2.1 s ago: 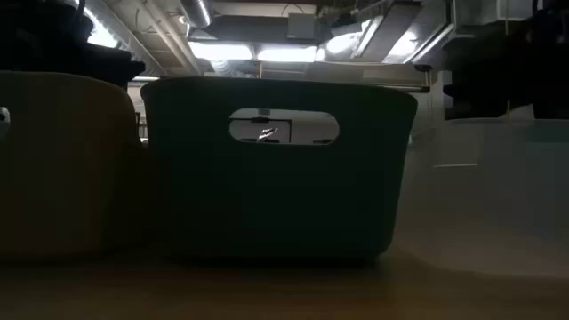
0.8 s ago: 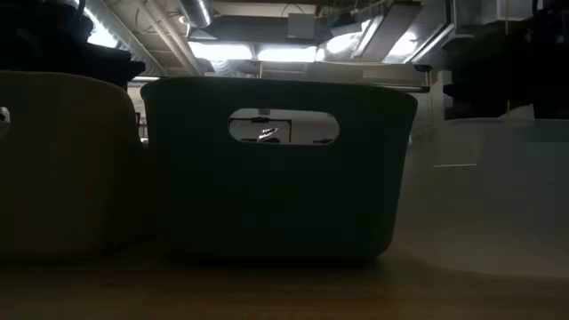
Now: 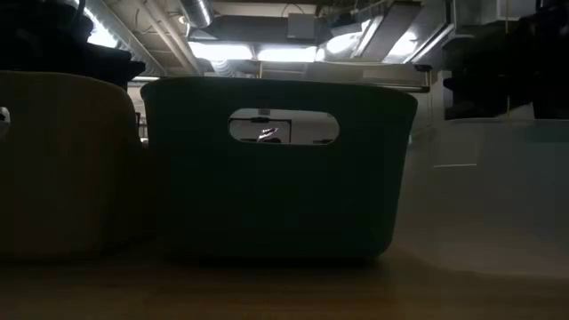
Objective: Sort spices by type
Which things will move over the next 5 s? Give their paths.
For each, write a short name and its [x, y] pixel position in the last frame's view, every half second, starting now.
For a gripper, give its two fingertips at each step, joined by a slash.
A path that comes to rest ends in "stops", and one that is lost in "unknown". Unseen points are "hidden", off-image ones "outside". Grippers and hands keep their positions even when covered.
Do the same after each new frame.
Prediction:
right gripper: [467, 131]/[525, 131] [461, 126]/[519, 124] [434, 138]/[489, 138] [429, 145]/[482, 146] [424, 153]/[474, 154] [420, 160]/[467, 162] [416, 163]/[460, 166] [414, 164]/[455, 167] [409, 164]/[442, 167] [399, 162]/[431, 164] [389, 107]/[421, 110]

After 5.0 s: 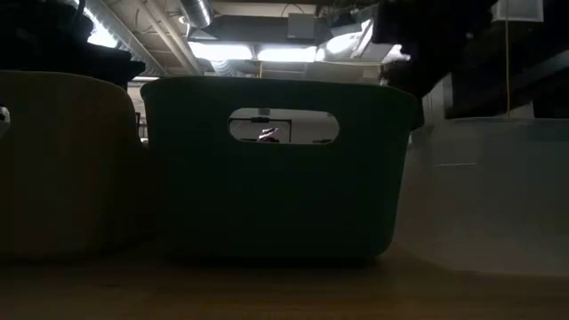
spice jar with black SPICES lid: [405, 105] [439, 75] [447, 132] [450, 144] [453, 156] [462, 162] [469, 164] [472, 164] [480, 164] stops
right gripper: [389, 107]/[421, 110] [421, 73]/[461, 69] [429, 124]/[475, 123] [431, 138]/[479, 137] [433, 151]/[484, 151] [436, 153]/[498, 153] [442, 132]/[507, 130] [461, 95]/[513, 93] [485, 76]/[538, 76] [489, 116]/[547, 120] [457, 155]/[516, 158]

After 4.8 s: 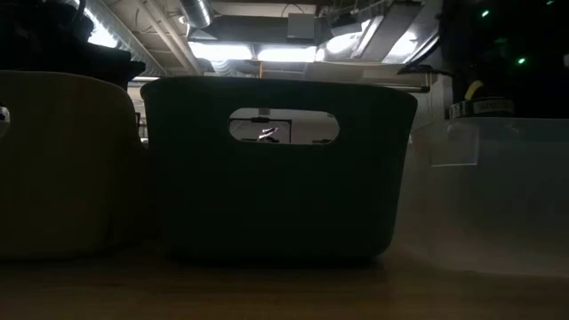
spice container with yellow lid: hidden hidden hidden hidden [480, 95] [519, 86] [542, 67] [548, 102] [556, 132] [561, 146] [565, 153]
right gripper: [462, 142]/[525, 147] [449, 173]/[502, 176] [461, 178]/[498, 180] [459, 140]/[494, 139] [466, 105]/[500, 97] [507, 99]/[542, 81] [528, 81]/[563, 55] [539, 108]/[566, 83] [546, 124]/[567, 100] outside outside

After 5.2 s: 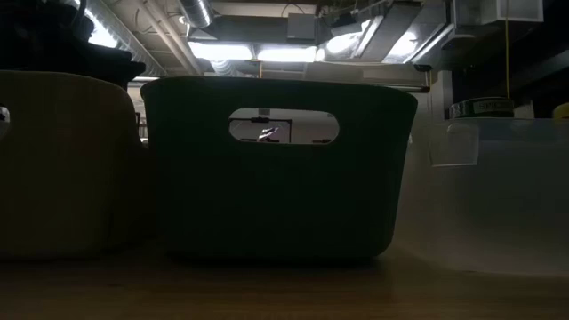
right gripper: outside outside outside outside outside outside outside outside outside [457, 92]/[534, 87] [434, 117]/[508, 114]

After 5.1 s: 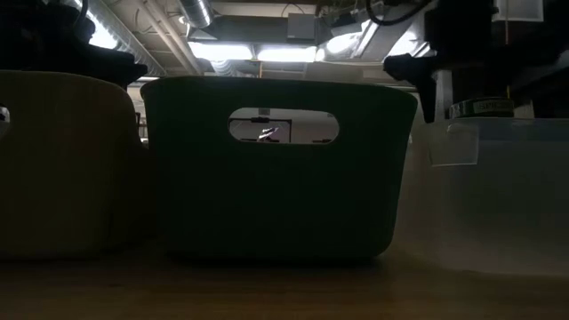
left gripper: [126, 122]/[68, 122] [126, 122]/[68, 122] [126, 122]/[68, 122] [126, 122]/[68, 122] [126, 122]/[68, 122] [126, 122]/[68, 122] [126, 122]/[68, 122] [124, 103]/[76, 100] [157, 66]/[113, 54] [189, 29]/[151, 9] [252, 29]/[233, 5]
right gripper: [429, 122]/[502, 120] [431, 140]/[499, 139] [433, 157]/[495, 157] [435, 169]/[492, 169] [440, 174]/[485, 174] [446, 178]/[477, 178] [440, 169]/[471, 169] [407, 135]/[436, 135] [379, 98]/[401, 92] [350, 60]/[366, 50] [348, 57]/[367, 48]

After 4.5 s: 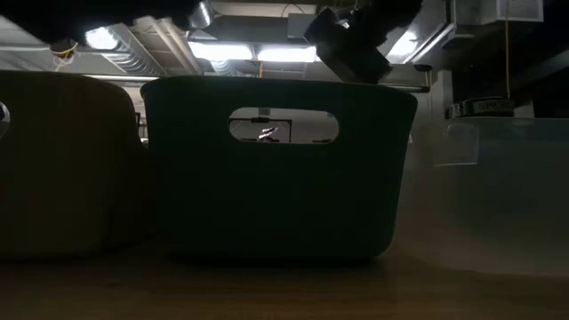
glass spice bottle with dark cap: [349, 52] [348, 49] [352, 48] [377, 60] [400, 68] [421, 71] [411, 69] [402, 66] [393, 64] stops
left gripper: [189, 29]/[151, 9] [252, 29]/[233, 5] [304, 32]/[301, 4] [315, 47]/[315, 16] [350, 58]/[357, 23] [357, 69]/[363, 37] [358, 75]/[366, 41] [355, 71]/[367, 38] stops
right gripper: [350, 60]/[366, 50] [348, 57]/[367, 48] [353, 58]/[373, 48] [383, 72]/[395, 58] [404, 79]/[415, 64] [420, 80]/[431, 65] [412, 78]/[423, 63] [401, 74]/[411, 60] [389, 71]/[400, 57] [390, 72]/[405, 59] [391, 78]/[423, 68]

